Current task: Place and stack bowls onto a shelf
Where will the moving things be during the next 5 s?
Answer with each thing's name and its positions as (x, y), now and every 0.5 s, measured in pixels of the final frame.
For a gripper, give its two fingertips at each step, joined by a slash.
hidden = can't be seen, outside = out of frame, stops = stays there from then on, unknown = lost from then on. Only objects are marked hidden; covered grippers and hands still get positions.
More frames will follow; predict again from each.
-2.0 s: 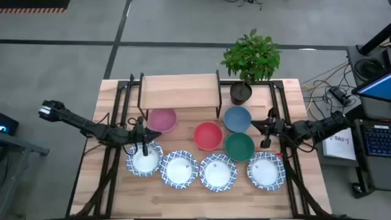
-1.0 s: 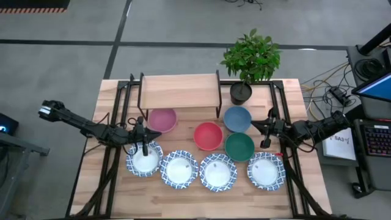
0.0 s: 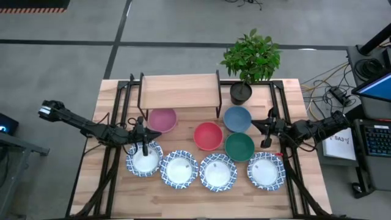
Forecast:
red bowl: (208, 136) (208, 136) (208, 136) (208, 136) (208, 136) (208, 136) (208, 136) (209, 137) (211, 139) (207, 123) (200, 97)
robot's left gripper: (162, 134)/(162, 134) (162, 134)/(162, 134) (162, 133)/(162, 133) (155, 124)/(155, 124) (155, 127)/(155, 127) (141, 116)/(141, 116) (140, 116)/(140, 116) (141, 117)/(141, 117) (142, 116)/(142, 116) (143, 114)/(143, 114) (147, 113)/(147, 113)
robot's right gripper: (249, 122)/(249, 122) (251, 114)/(251, 114) (239, 102)/(239, 102) (221, 113)/(221, 113) (211, 126)/(211, 126) (205, 145)/(205, 145) (203, 148)/(204, 147) (196, 150)/(200, 146) (198, 152)/(200, 151) (192, 149)/(192, 149) (181, 115)/(181, 115)

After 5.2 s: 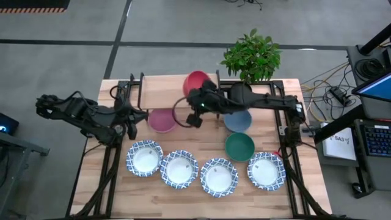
red bowl: (197, 86) (206, 83) (205, 83) (206, 83) (206, 84) (203, 85) stops
robot's left gripper: (149, 114)/(149, 114) (156, 116)/(156, 116) (160, 119)/(160, 119) (160, 120)/(160, 120) (162, 120)/(162, 120) (164, 122)/(164, 122) (164, 121)/(164, 121) (163, 121)/(163, 121) (160, 119)/(160, 119) (162, 129)/(162, 129) (137, 160)/(137, 160)
robot's right gripper: (190, 102)/(190, 102) (198, 97)/(198, 97) (199, 97)/(199, 97) (199, 96)/(199, 96) (200, 98)/(200, 98) (196, 98)/(197, 95) (195, 99)/(198, 94) (191, 95)/(194, 89) (192, 102)/(192, 102) (191, 108)/(191, 108) (211, 115)/(211, 115)

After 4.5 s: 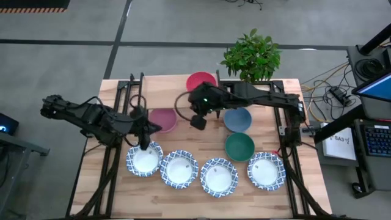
blue-patterned white paper bowl: (144, 158) (144, 158) (144, 158) (144, 158) (145, 157) (145, 156) (143, 161) (145, 141) (153, 84) (156, 78) (158, 84)
robot's left gripper: (162, 129)/(162, 129) (137, 160)/(137, 160) (138, 188)/(138, 188) (140, 179)/(140, 179) (145, 171)/(145, 178) (145, 171)/(145, 177) (144, 177)/(144, 177) (141, 166)/(141, 166) (155, 101)/(155, 101) (161, 89)/(161, 89) (163, 94)/(163, 94)
robot's right gripper: (191, 108)/(191, 108) (211, 115)/(211, 115) (216, 126)/(216, 126) (219, 125)/(219, 124) (218, 126)/(218, 126) (217, 125)/(217, 125) (217, 123)/(217, 123) stops

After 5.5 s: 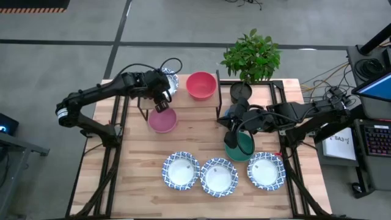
green bowl: (239, 147) (239, 147) (239, 147) (239, 147) (239, 146) (238, 144) (213, 119) (195, 92) (199, 78) (201, 78) (201, 82)
robot's left gripper: (163, 91)/(165, 95) (169, 92)/(170, 97) (162, 98)/(164, 101) (158, 106)/(159, 108) (150, 102)/(151, 105) (149, 102)/(149, 105) (149, 102)/(149, 105) (150, 102)/(151, 105) (154, 99)/(155, 101) (161, 96)/(162, 98) (167, 97)/(168, 99)
robot's right gripper: (217, 121)/(217, 120) (218, 123)/(218, 123) (211, 137)/(211, 137) (223, 148)/(225, 148) (222, 148)/(228, 146) (224, 148)/(224, 148) (203, 148)/(203, 148) (190, 104)/(190, 104) (199, 98)/(199, 98) (205, 93)/(205, 93) (205, 94)/(205, 90)

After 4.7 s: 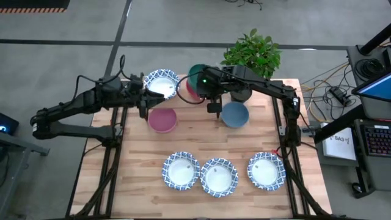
robot's left gripper: (164, 96)/(165, 98) (168, 97)/(169, 99) (172, 96)/(173, 98) (169, 95)/(170, 97) (169, 94)/(170, 96) (169, 94)/(170, 96) (170, 94)/(170, 96) (171, 111)/(172, 113) (170, 142)/(171, 144) (159, 163)/(161, 165) (160, 168)/(166, 171)
robot's right gripper: (205, 93)/(205, 93) (206, 92)/(206, 87) (189, 87)/(189, 87) (181, 82)/(181, 82) (180, 83)/(180, 83) (177, 84)/(177, 84) (190, 85)/(190, 85) (210, 99)/(210, 99) (212, 127)/(212, 127) (219, 143)/(219, 143) (228, 162)/(228, 162)

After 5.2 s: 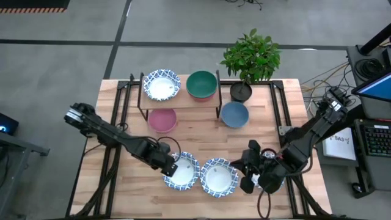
blue-patterned white paper bowl: (181, 170) (181, 170) (180, 171) (178, 172) (177, 127) (160, 82) (158, 78) (158, 81) (158, 82) stops
robot's left gripper: (162, 167)/(168, 170) (163, 167)/(169, 170) (166, 169)/(167, 169) (165, 166)/(165, 166) (162, 121)/(162, 121) (144, 73)/(144, 73) (143, 76)/(143, 76) (145, 78)/(146, 78) (143, 77)/(148, 78) (138, 75)/(143, 76) (139, 80)/(139, 80)
robot's right gripper: (230, 164)/(230, 164) (233, 169)/(233, 169) (233, 170)/(233, 170) (232, 170)/(232, 170) (232, 169)/(232, 169) (230, 160)/(230, 160) (227, 153)/(227, 153) (226, 150)/(226, 150) (226, 150)/(226, 150) (226, 150)/(226, 150) (227, 146)/(227, 146)

